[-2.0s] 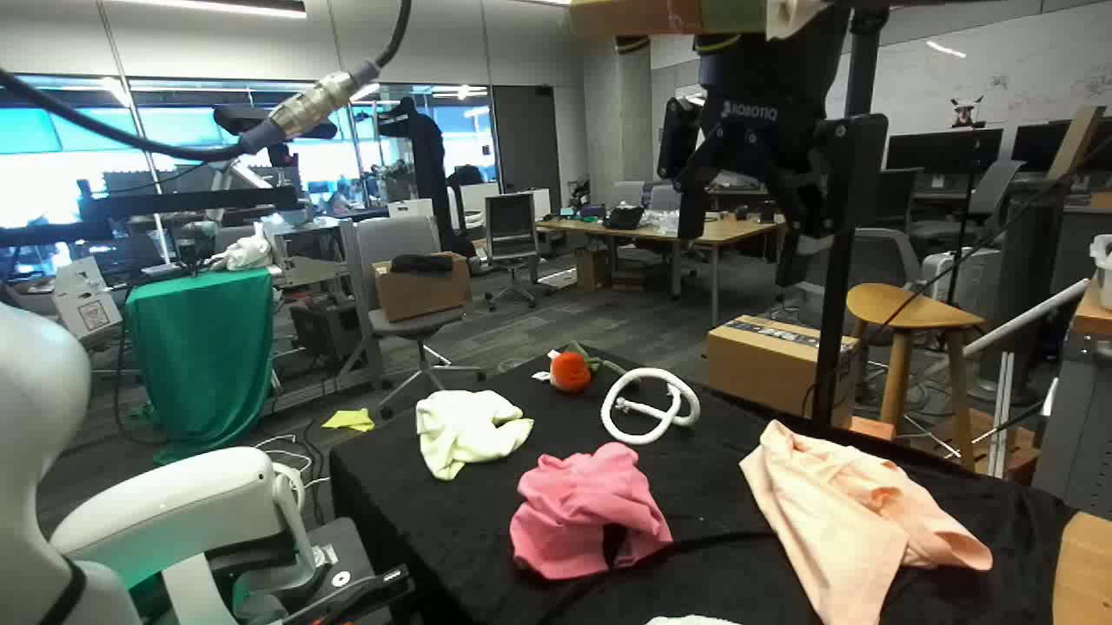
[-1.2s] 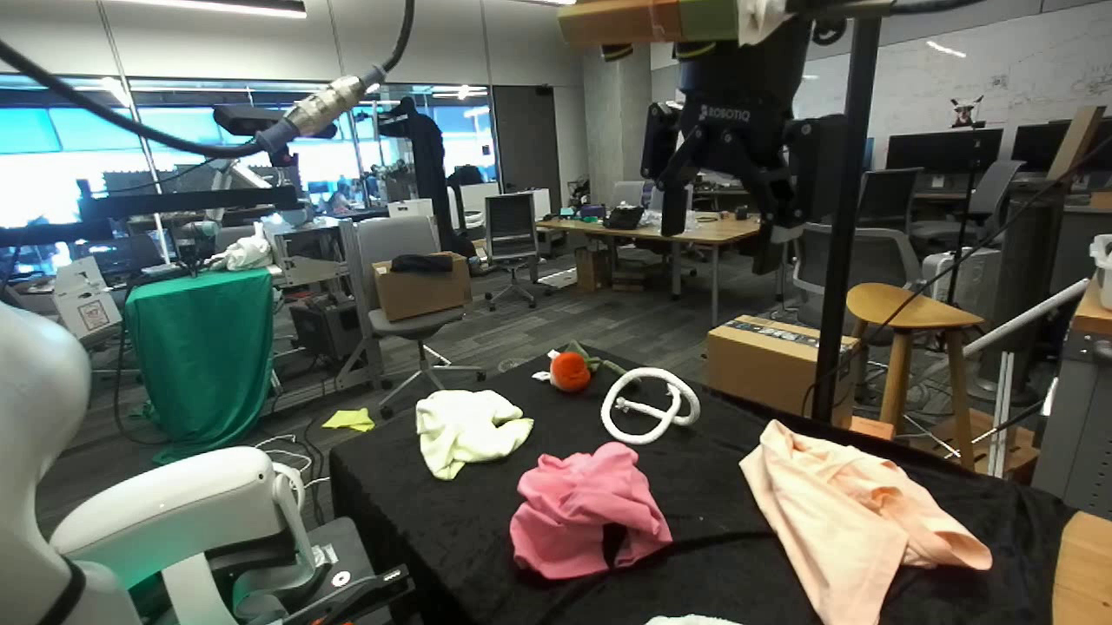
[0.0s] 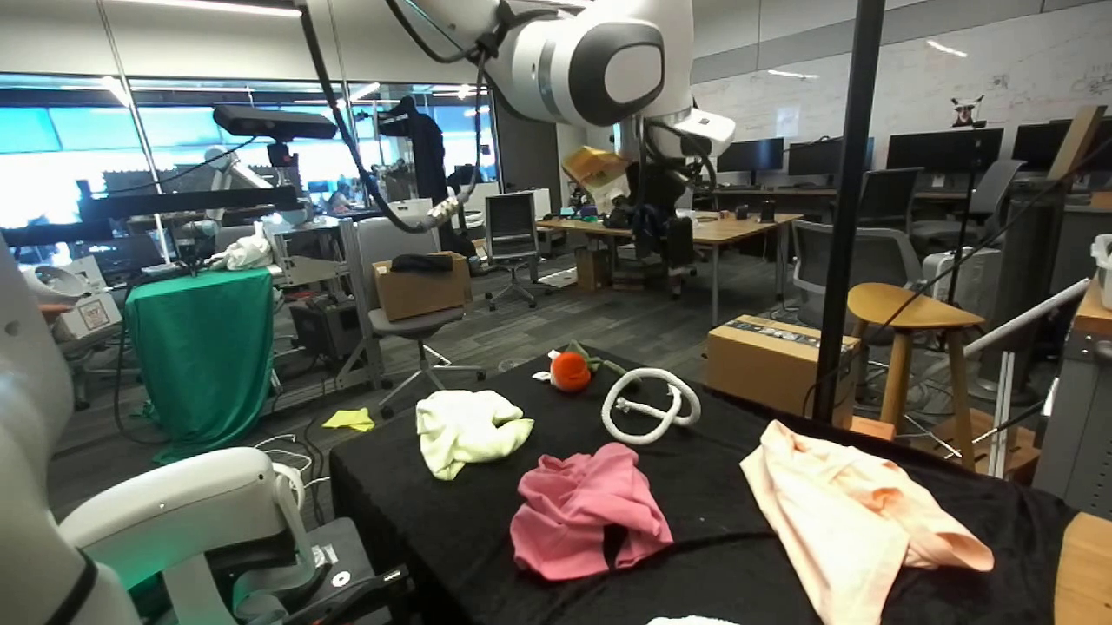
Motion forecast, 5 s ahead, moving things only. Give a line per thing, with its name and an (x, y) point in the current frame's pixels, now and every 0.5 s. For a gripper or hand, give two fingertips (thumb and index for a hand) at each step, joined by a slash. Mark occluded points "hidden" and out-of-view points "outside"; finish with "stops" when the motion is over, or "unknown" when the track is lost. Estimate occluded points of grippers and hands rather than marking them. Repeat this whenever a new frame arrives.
white rope: (652, 404) (652, 404) (652, 404) (652, 404) (653, 405) (657, 405) (661, 406) (692, 398) (774, 378) (894, 353) (880, 369)
human hand: (52, 297)/(73, 307) (65, 323)/(81, 330) outside outside outside outside outside outside outside outside outside
gripper: (674, 286)/(646, 259) (663, 326)/(643, 295) (651, 362)/(634, 329) (654, 390)/(637, 356) (666, 398)/(648, 364) (675, 394)/(663, 373) (679, 385)/(676, 381) (694, 378)/(692, 374) (777, 323)/(773, 319) (937, 286)/(930, 282) (904, 309)/(898, 305)

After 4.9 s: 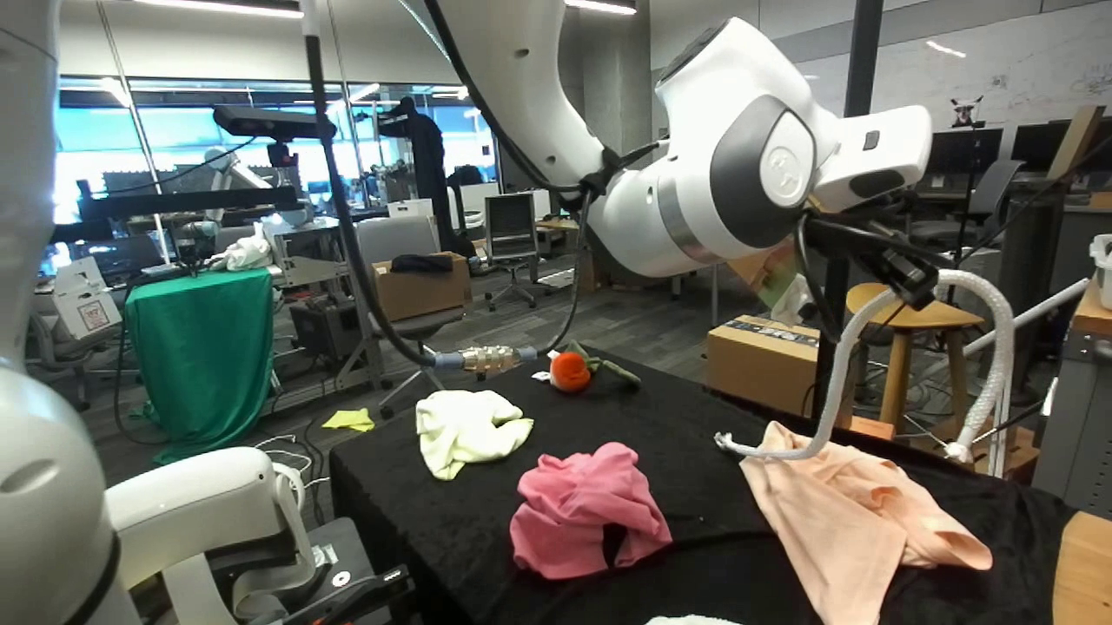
white rope: (888, 365) (831, 395) (878, 450) (930, 503) (933, 519) stops
human hand: outside outside outside outside outside outside (47, 259)/(101, 266) (65, 278)/(115, 279) (85, 297)/(130, 300) (98, 304)/(140, 305) (113, 312)/(148, 310)
gripper: (923, 302)/(916, 298) (843, 345)/(838, 342) (882, 386)/(872, 378) (855, 379)/(820, 353) (771, 306)/(725, 286) (643, 268)/(598, 257) (602, 275)/(553, 267) (599, 301)/(551, 292) (592, 328)/(547, 318) (589, 350)/(547, 339) (588, 356)/(547, 345)

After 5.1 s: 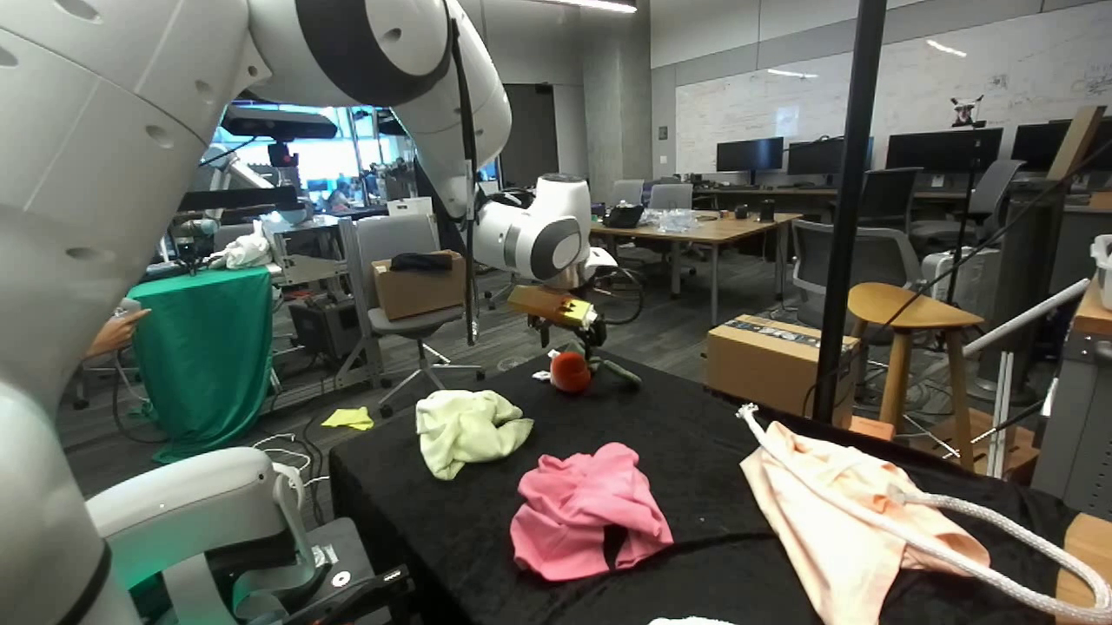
red plush radish with green leaves: (580, 370) (580, 370) (580, 370) (580, 370) (582, 371) (584, 371) (629, 366) (705, 377) (836, 421) (881, 469) (887, 502)
gripper: (587, 357)/(547, 346) (581, 365)/(542, 353) (578, 368)/(540, 355) (578, 371)/(544, 359) (572, 371)/(560, 366) (572, 367)/(568, 366) (593, 351)/(588, 350) (688, 355)/(683, 353) (807, 386)/(801, 382) (853, 440)/(848, 435) (853, 457)/(831, 437)

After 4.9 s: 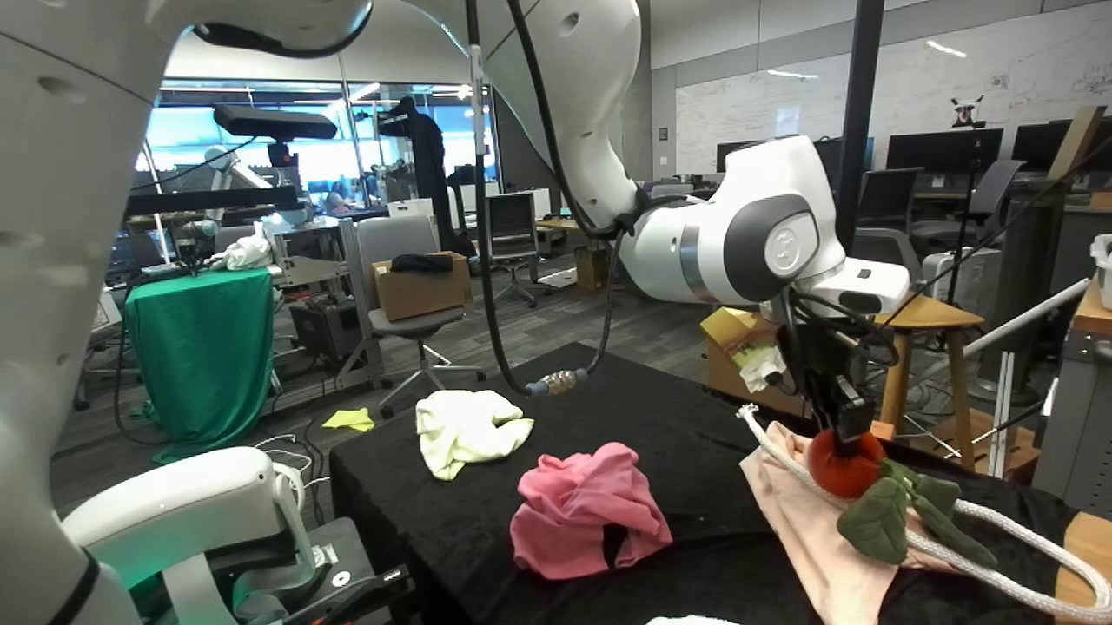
gripper: (850, 454)/(836, 441) (861, 460)/(822, 424) (865, 445)/(821, 402) (843, 494)/(800, 434) (767, 601)/(736, 515) outside/(693, 572) outside/(662, 605) outside/(632, 611) outside/(648, 597) outside/(694, 604) outside/(743, 623)

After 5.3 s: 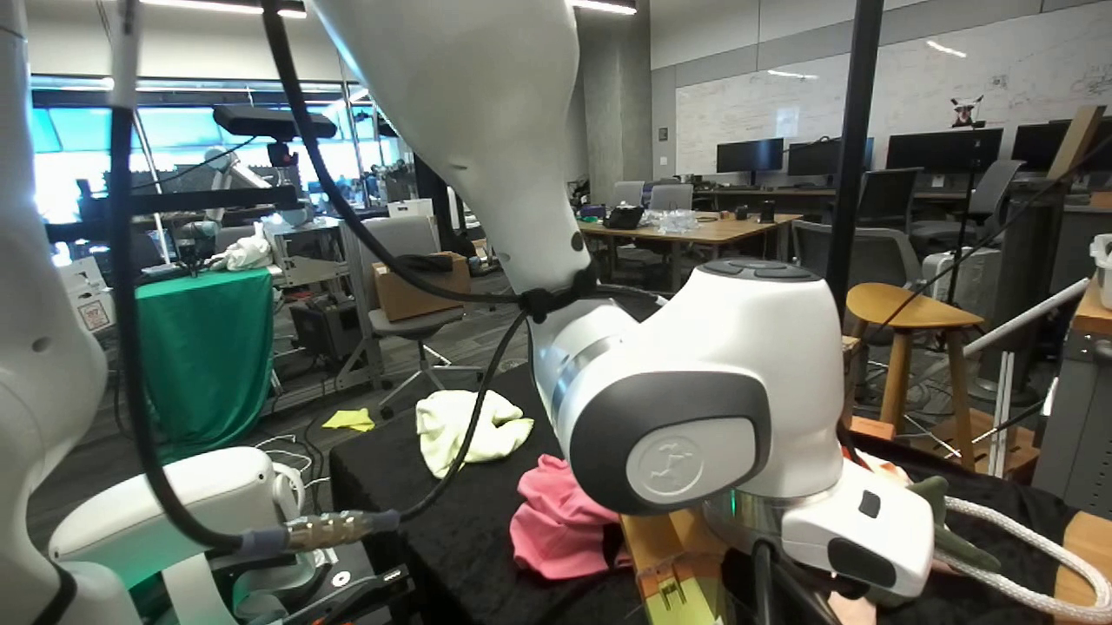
off-white towel: hidden hidden hidden hidden (871, 536) (861, 465) (843, 429) (846, 457) (848, 481) stops
gripper: outside outside outside (839, 621)/(833, 613) (862, 450)/(855, 446) (802, 341)/(797, 338) (818, 324)/(814, 321) (860, 364)/(831, 346) (855, 378)/(800, 343) (758, 412)/(708, 371) (686, 486)/(637, 435)

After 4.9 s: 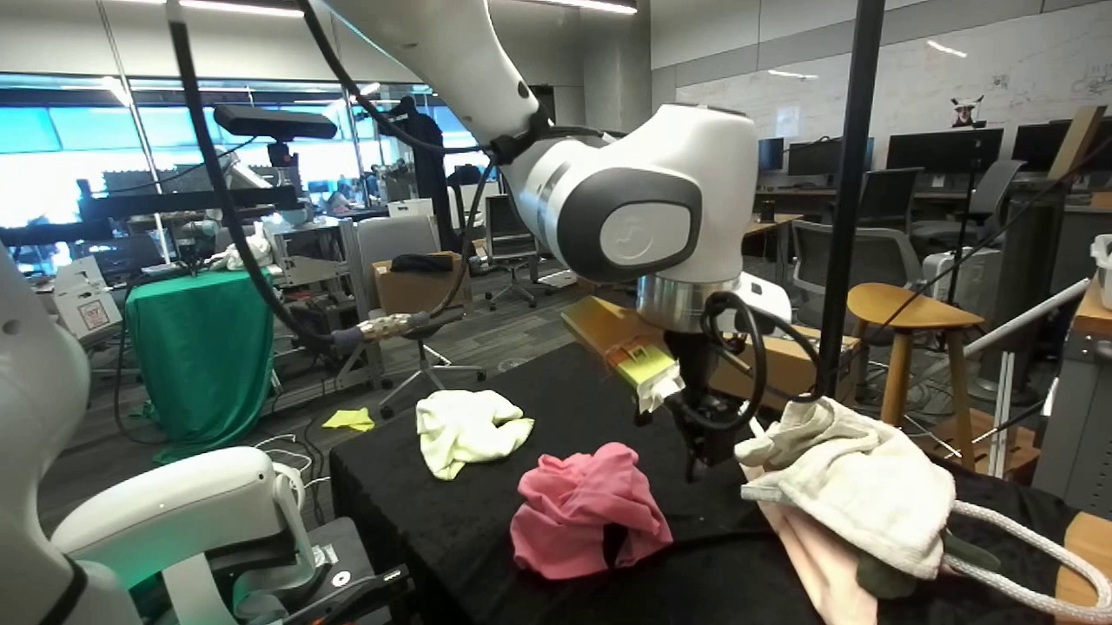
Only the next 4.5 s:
pink cloth: (589, 512) (589, 512) (589, 513) (589, 516) (587, 515) (583, 511) (591, 501) (668, 445) (748, 394) (803, 391)
gripper: (696, 477)/(646, 427) (628, 512)/(581, 459) (600, 504)/(557, 452) (609, 524)/(564, 472) (604, 524)/(558, 473) (591, 514)/(560, 480) (590, 490)/(584, 484) (662, 421)/(655, 415) (762, 331)/(754, 326) (825, 321)/(817, 317)

